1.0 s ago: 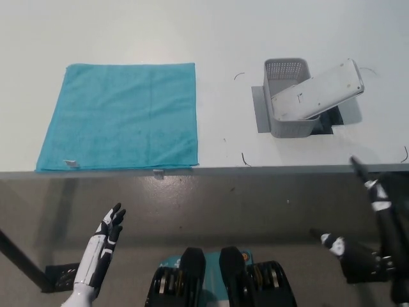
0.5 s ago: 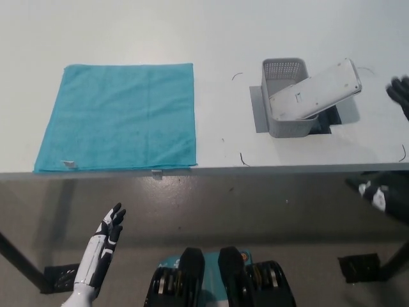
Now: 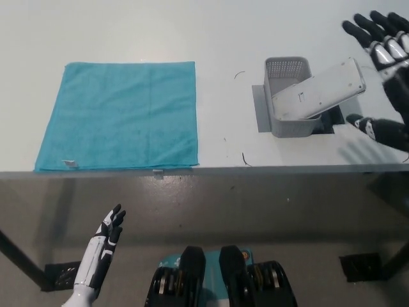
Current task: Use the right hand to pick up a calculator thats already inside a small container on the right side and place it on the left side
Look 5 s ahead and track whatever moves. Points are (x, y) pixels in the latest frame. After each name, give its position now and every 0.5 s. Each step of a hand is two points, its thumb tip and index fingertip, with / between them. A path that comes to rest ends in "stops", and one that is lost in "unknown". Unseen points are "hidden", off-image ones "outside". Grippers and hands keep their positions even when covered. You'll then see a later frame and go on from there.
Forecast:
white calculator: (318, 91) (318, 91) (318, 91) (318, 91) (319, 91) (328, 88) (325, 88) (308, 4) hidden (132, 43) (88, 81)
right robot hand: (348, 118)/(343, 24) (358, 111)/(336, 36) (362, 114)/(339, 48) (338, 108)/(317, 45) (328, 116)/(314, 67) (337, 109)/(335, 74) (333, 104)/(331, 72) (302, 20)/(299, 0) (243, 18)/(234, 3) (147, 57)/(138, 25) (105, 93)/(98, 67)

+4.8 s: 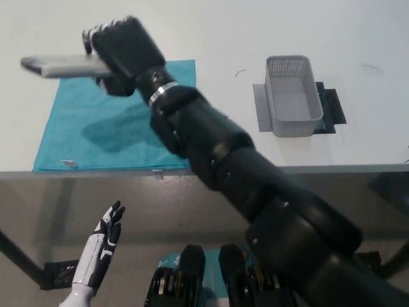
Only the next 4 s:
white calculator: (78, 67) (102, 102) (129, 114) (146, 127) (149, 136) stops
left robot hand: (120, 223)/(120, 201) (120, 226)/(120, 204) (125, 234)/(125, 209) (130, 240)/(128, 212) (136, 241)/(130, 214) (137, 245)/(130, 220) (135, 258)/(128, 234) (136, 269)/(128, 246) (136, 271)/(128, 248)
right robot hand: (97, 79)/(88, 51) (116, 113)/(112, 91) (133, 122)/(122, 76) (109, 93)/(101, 40) (50, 28)/(66, 0) (87, 26)/(125, 0) (186, 67)/(228, 2) (254, 148)/(301, 60) (298, 230)/(352, 145)

